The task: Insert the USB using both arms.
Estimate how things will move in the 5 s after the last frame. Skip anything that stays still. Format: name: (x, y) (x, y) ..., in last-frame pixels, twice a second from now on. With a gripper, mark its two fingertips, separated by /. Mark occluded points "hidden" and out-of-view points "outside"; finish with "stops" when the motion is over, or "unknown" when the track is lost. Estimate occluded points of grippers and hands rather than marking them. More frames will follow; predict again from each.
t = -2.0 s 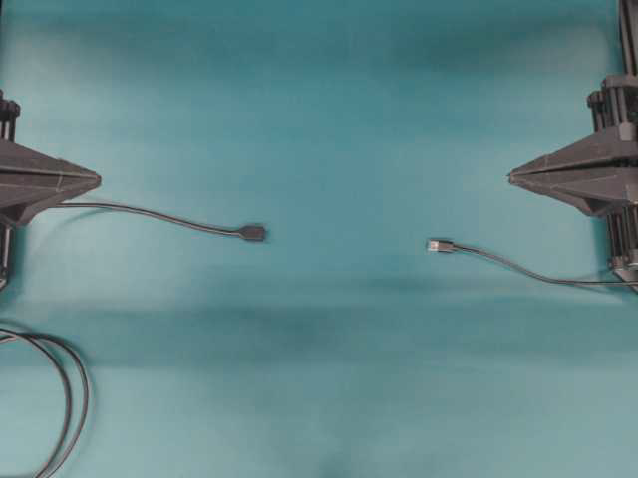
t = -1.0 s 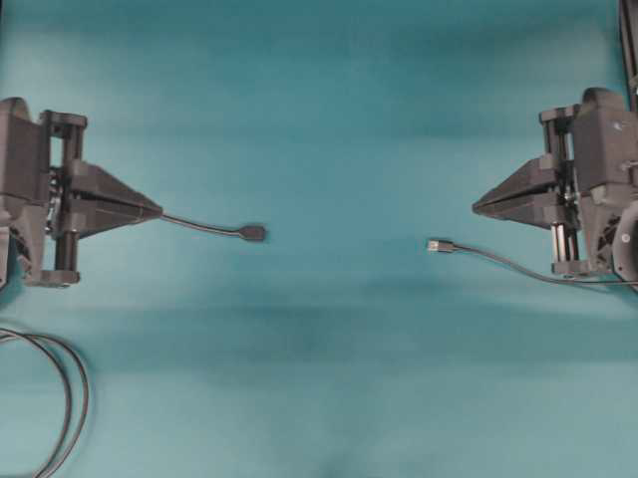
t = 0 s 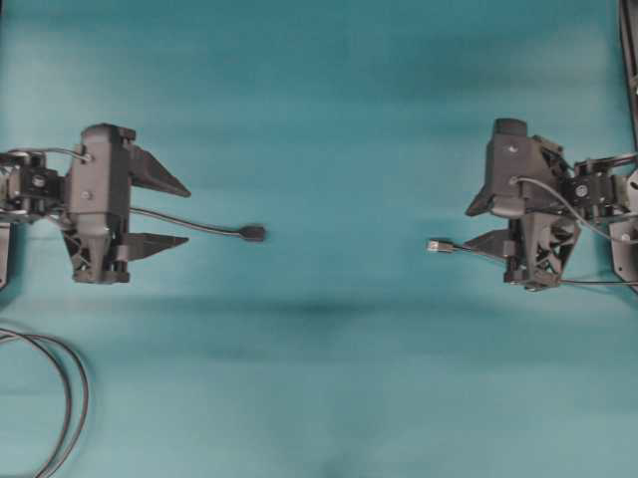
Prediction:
robot's left gripper: (186, 188)/(184, 247) (203, 195)/(200, 251) (206, 191)/(204, 247) (204, 191)/(203, 248) (205, 194)/(202, 250) (232, 195)/(227, 245) (247, 200)/(241, 250) (249, 207)/(243, 255) (253, 209)/(247, 256) (253, 231)/(250, 247) (252, 232)/(250, 246)
robot's right gripper: (467, 250)/(469, 208) (457, 257)/(460, 217) (446, 261)/(450, 223) (444, 267)/(448, 229) (445, 267)/(449, 232) (448, 259)/(450, 241) (448, 259)/(449, 241) (447, 259)/(449, 241) (447, 259)/(449, 242) (446, 261)/(447, 243) (438, 271)/(439, 254)

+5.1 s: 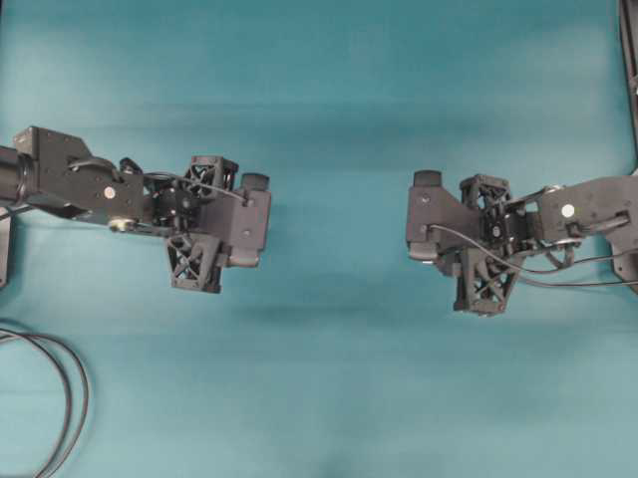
black USB socket connector: hidden hidden (234, 221) (248, 210) (275, 197) (293, 200) (304, 209) (322, 207) (329, 208) (335, 206) (337, 206)
silver-tipped USB plug: (435, 260) hidden (448, 182) (446, 145) (437, 139) (406, 155) (377, 176) (375, 182) (369, 190) (365, 193) (364, 194)
robot's left gripper: (250, 232)/(248, 246) (248, 223)/(248, 238) (234, 201)/(235, 213) (243, 209)/(242, 214) (284, 191)/(282, 191) (297, 197)/(297, 195) (309, 215)/(309, 212) (327, 207)/(327, 205) (332, 207)/(333, 204) (340, 204)/(341, 201) (342, 205)/(343, 203)
robot's right gripper: (438, 270)/(439, 253) (456, 246)/(455, 228) (451, 198)/(450, 179) (446, 156)/(444, 137) (451, 149)/(449, 133) (402, 169)/(397, 157) (387, 185)/(382, 174) (386, 192)/(381, 181) (378, 202)/(373, 191) (375, 204)/(370, 193) (373, 206)/(368, 196)

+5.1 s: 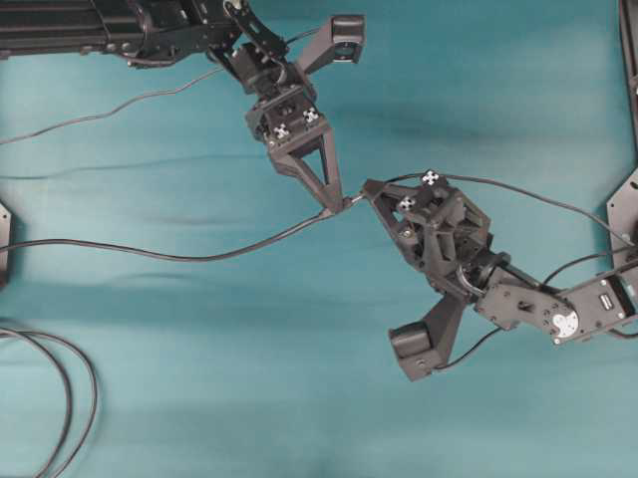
black USB socket connector: (337, 206) (340, 207) (347, 204) (345, 203) (348, 189) (343, 185) (329, 201) (320, 227) (321, 224) (327, 228) (331, 230)
silver-tipped USB plug: (364, 194) (366, 191) (366, 191) (362, 191) (368, 178) (366, 175) (353, 193) (342, 224) (342, 223) (347, 227) (350, 229)
robot's left gripper: (342, 205)/(343, 203) (347, 203)/(348, 201) (358, 197)/(359, 195) (357, 197)/(359, 195) (361, 182)/(362, 180) (348, 188)/(350, 188) (339, 202)/(341, 208) (330, 209)/(331, 221) (338, 214)/(339, 227) (344, 207)/(346, 242) (326, 190)/(330, 233)
robot's right gripper: (373, 207)/(368, 196) (373, 206)/(368, 195) (372, 208)/(366, 197) (368, 214)/(361, 204) (373, 202)/(366, 176) (389, 219)/(389, 177) (431, 210)/(461, 148) (466, 195)/(499, 136) (468, 192)/(501, 134) (471, 189)/(505, 131) (468, 208)/(495, 147)

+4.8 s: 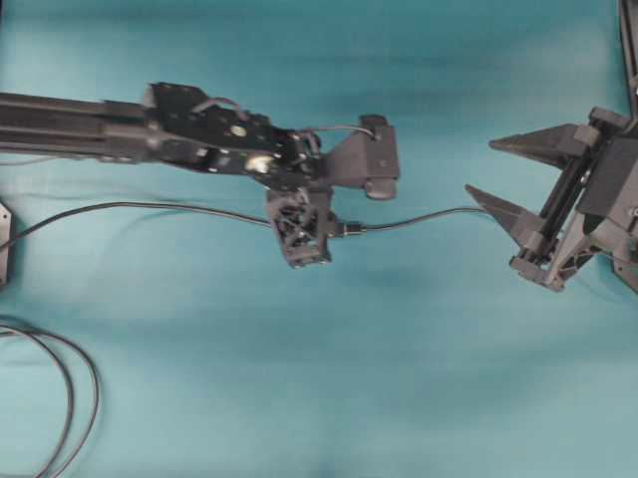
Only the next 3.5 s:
robot's left gripper: (331, 205)/(335, 245) (302, 181)/(307, 226) (232, 161)/(237, 212) (178, 184)/(179, 237) (166, 186)/(166, 238) (163, 189)/(163, 240) (162, 189)/(162, 240) (153, 193)/(153, 244)
robot's right gripper: (469, 200)/(499, 141) (477, 207)/(498, 145) (481, 197)/(492, 135) (472, 208)/(478, 150) (475, 221)/(477, 164) stops

